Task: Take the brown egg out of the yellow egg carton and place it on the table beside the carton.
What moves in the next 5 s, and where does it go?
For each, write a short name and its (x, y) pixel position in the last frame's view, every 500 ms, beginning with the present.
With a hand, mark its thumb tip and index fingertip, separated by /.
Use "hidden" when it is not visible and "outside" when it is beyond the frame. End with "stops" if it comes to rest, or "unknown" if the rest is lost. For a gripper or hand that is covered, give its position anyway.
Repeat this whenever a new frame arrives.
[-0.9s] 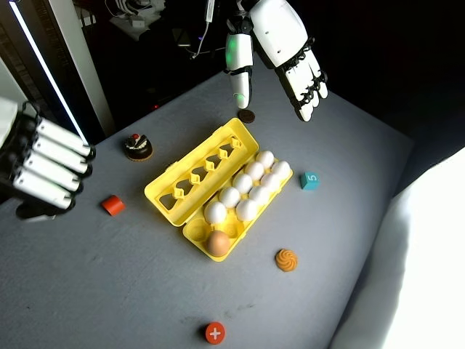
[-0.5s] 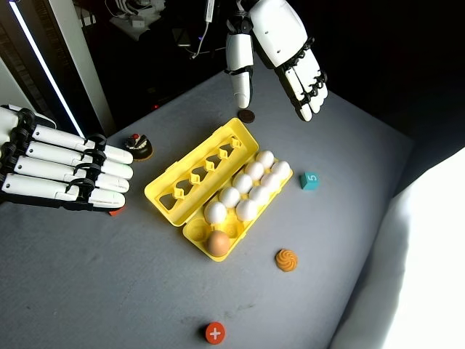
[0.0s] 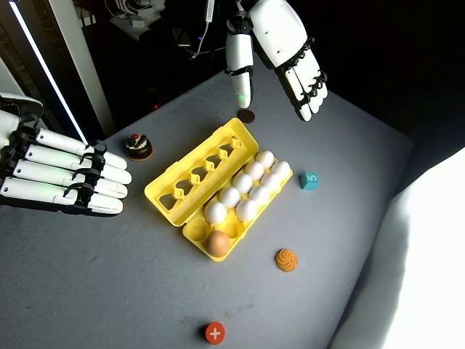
left robot hand: (58, 144)/(125, 164) (109, 190)/(154, 207) (142, 206)/(184, 219) (175, 222)/(214, 232) (205, 238)/(248, 245) (222, 242)/(269, 248) (232, 238)/(281, 243) (241, 235)/(294, 237) (243, 235)/(296, 237) (243, 235)/(296, 238) (247, 238)/(302, 241)

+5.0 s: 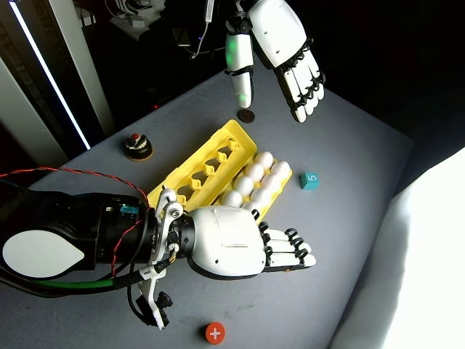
left robot hand: (247, 238)/(302, 241) (252, 238)/(308, 241) (248, 246)/(305, 251) (238, 259)/(294, 267) (230, 262)/(285, 269) (225, 269)/(278, 275) (214, 280)/(267, 287) (209, 287)/(262, 293) (206, 292)/(259, 298) (207, 270)/(255, 280) (157, 263)/(202, 280)

